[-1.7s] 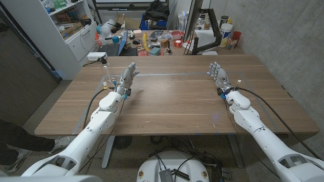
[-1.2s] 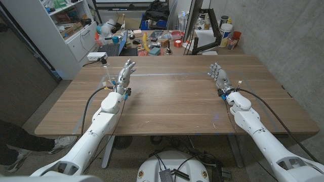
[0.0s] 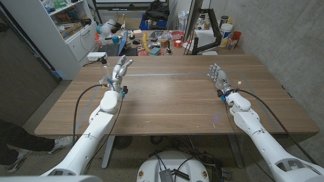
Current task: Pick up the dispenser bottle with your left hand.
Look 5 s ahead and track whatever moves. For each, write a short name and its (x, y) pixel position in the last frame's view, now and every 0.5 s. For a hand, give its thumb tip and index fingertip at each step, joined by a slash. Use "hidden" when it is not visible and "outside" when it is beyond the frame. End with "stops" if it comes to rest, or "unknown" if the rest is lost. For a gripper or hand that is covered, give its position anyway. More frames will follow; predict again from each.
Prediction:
left robot hand: (132, 61)/(125, 56) (131, 60)/(122, 54) (129, 60)/(119, 52) (129, 59)/(115, 50) (127, 60)/(112, 48) (123, 60)/(105, 47) (118, 59)/(96, 47) (113, 60)/(89, 49) (110, 61)/(85, 52) (108, 63)/(81, 54) (107, 64)/(79, 57)

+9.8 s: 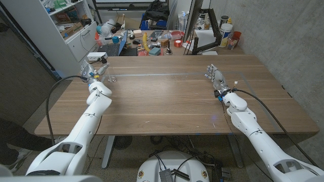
clear dispenser bottle with black pump: (108, 71) (109, 71) (109, 70) (108, 70) (106, 69) (105, 69) (104, 68) (103, 67) (102, 66) (102, 65) (102, 61)
left robot hand: (109, 64)/(85, 59) (110, 64)/(87, 60) (112, 64)/(91, 61) (112, 65)/(95, 62) (112, 68)/(98, 64) (110, 68)/(99, 64) (109, 67)/(99, 63) (109, 66)/(99, 62) (108, 64)/(98, 61) (107, 63)/(99, 59) (108, 60)/(101, 56)

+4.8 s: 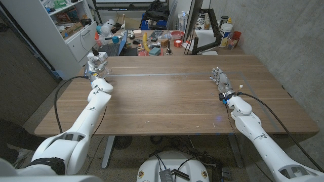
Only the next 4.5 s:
clear dispenser bottle with black pump: (102, 63) (102, 60) (104, 57) (105, 55) (106, 53) (107, 52) (107, 51) (107, 50) stops
left robot hand: (107, 61)/(100, 57) (108, 59)/(101, 55) (109, 57)/(102, 52) (111, 55)/(103, 51) (111, 53)/(103, 49) (111, 53)/(103, 49) (111, 51)/(103, 48) (111, 50)/(103, 47) stops

